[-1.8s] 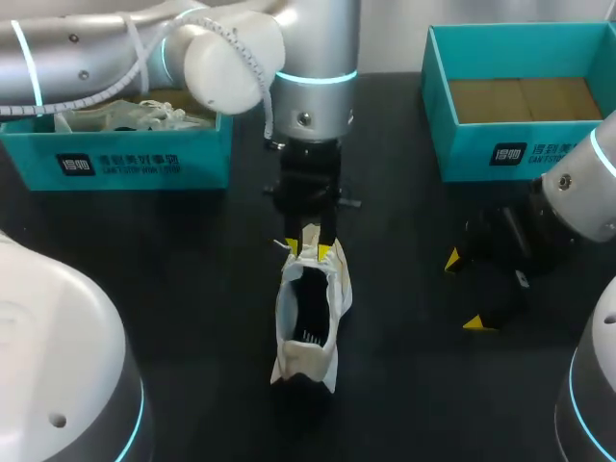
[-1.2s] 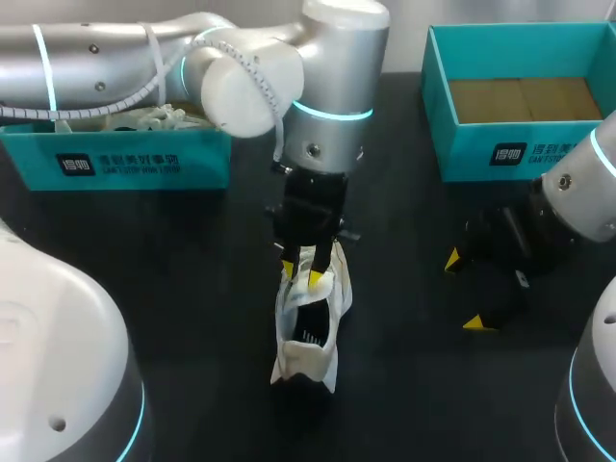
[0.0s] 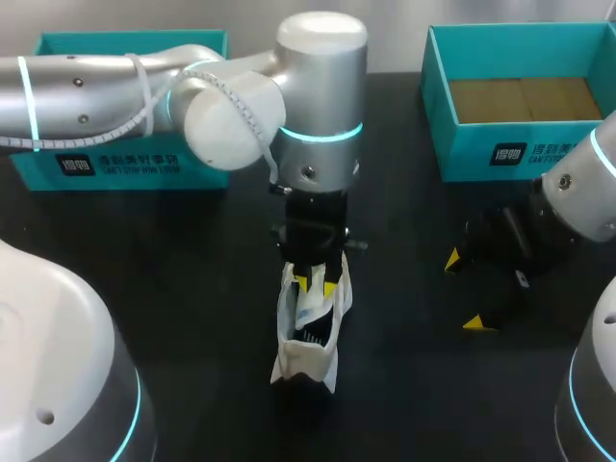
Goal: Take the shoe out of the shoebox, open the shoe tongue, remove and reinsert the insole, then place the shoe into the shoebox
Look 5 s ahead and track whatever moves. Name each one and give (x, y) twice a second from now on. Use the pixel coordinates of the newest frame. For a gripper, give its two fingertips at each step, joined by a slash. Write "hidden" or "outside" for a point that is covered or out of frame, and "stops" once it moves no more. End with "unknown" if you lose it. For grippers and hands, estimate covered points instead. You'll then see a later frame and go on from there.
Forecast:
robot's left gripper: (323, 300)/(308, 296) (322, 302)/(307, 301) (327, 301)/(312, 299) (327, 294)/(312, 294) (328, 299)/(313, 299) (311, 284)/(292, 284) (322, 286)/(274, 299) (319, 286)/(262, 307) (300, 300)/(255, 339) (288, 306)/(269, 356) (302, 343)/(288, 400)

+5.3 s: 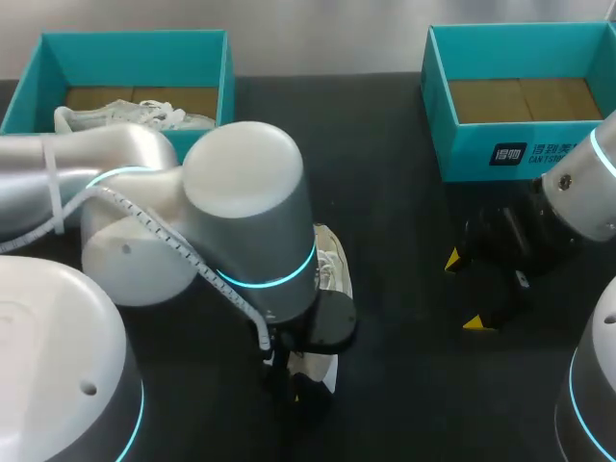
beige sneaker: (313, 309) (313, 309) (318, 301) (323, 291) (320, 276) (292, 206) (270, 145) (268, 121) (246, 87) (187, 30) (149, 12)
robot's left gripper: (301, 345)/(291, 401) (306, 348)/(297, 403) (310, 360)/(302, 409) (307, 379)/(305, 391) (303, 364)/(302, 375) (276, 287)/(274, 297) (257, 214)/(255, 223) (257, 201)/(256, 211) (238, 156)/(237, 166) (174, 81)/(172, 90) (133, 48)/(131, 56)

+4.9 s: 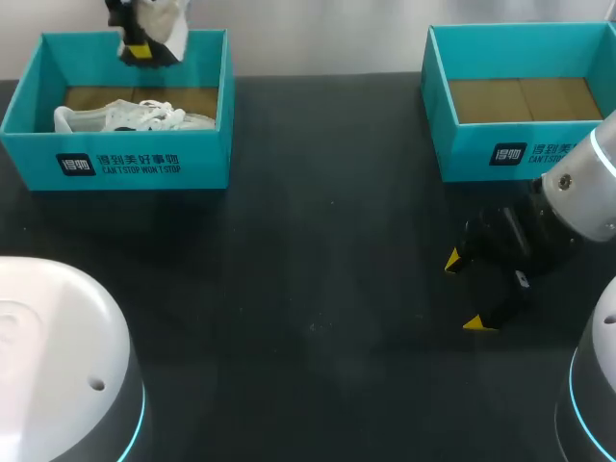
beige sneaker: (159, 13) (129, 8) (106, 5) (76, 3) (84, 3) (93, 3) (97, 4) (100, 8) (103, 13) (109, 21) (117, 31)
robot's left gripper: (147, 55)/(146, 63) (119, 39)/(116, 46) (89, 26)/(88, 33) (57, 4)/(55, 10) (35, 10)/(28, 15) (33, 14)/(24, 18) (25, 13)/(14, 16) (20, 12)/(10, 13) (32, 23)/(23, 22) (34, 17)/(25, 17) (48, 38)/(39, 37)

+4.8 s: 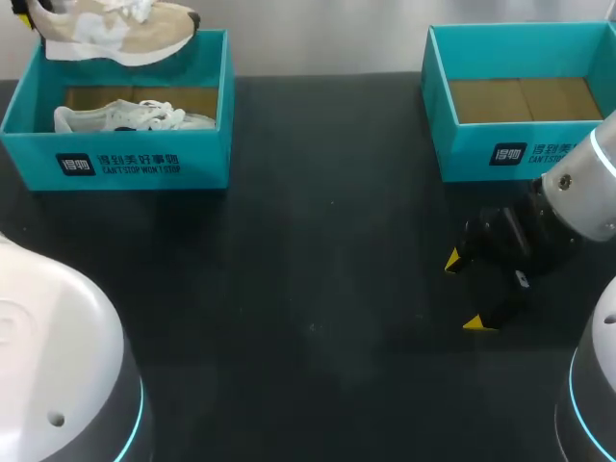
beige sneaker: (114, 27) (121, 37) (127, 50) (130, 55) (132, 62) (135, 70) (136, 79) (136, 83) (138, 86) (142, 89) (144, 89)
robot's left gripper: (44, 32)/(35, 32) (54, 42)/(45, 41) (62, 54)/(53, 53) (63, 60)/(54, 59) (67, 66)/(58, 65) (68, 75)/(60, 74) (72, 82)/(64, 81) (73, 91)/(65, 90) (77, 94)/(68, 93) (81, 98)/(72, 98) (82, 97)/(73, 97)

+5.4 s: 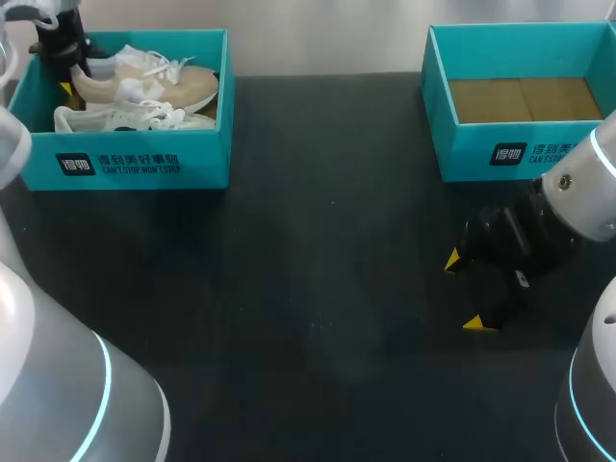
robot's left gripper: (84, 98)/(76, 98) (97, 95)/(70, 96) (103, 79)/(62, 81) (91, 62)/(47, 64) (75, 75)/(28, 77) (74, 87)/(25, 89) (70, 103)/(20, 105) (75, 116)/(27, 118) (79, 125)/(32, 127) (82, 133)/(36, 135) (85, 137)/(43, 138)

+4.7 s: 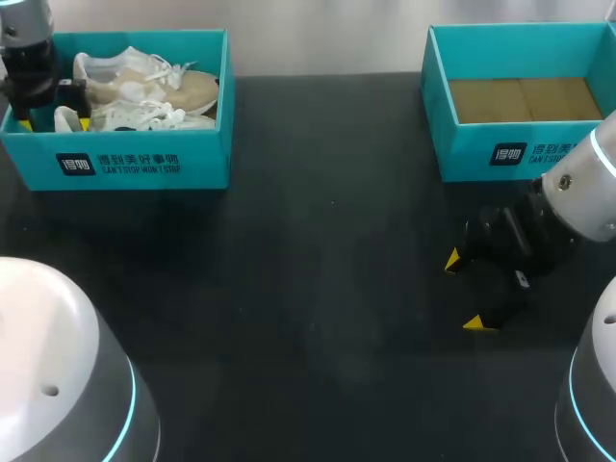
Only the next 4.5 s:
white sneaker with black logo: (134, 129) (134, 129) (134, 129) (134, 129) (131, 127) (125, 121) (118, 115) (107, 89) (98, 63) (94, 55)
robot's left gripper: (84, 134)/(38, 136) (84, 140)/(47, 141) (82, 146)/(51, 146) (78, 149)/(57, 150) (70, 151)/(60, 151) (59, 144)/(50, 144) (49, 136)/(41, 136) (36, 111)/(26, 111) (18, 77)/(8, 76) (9, 72)/outside

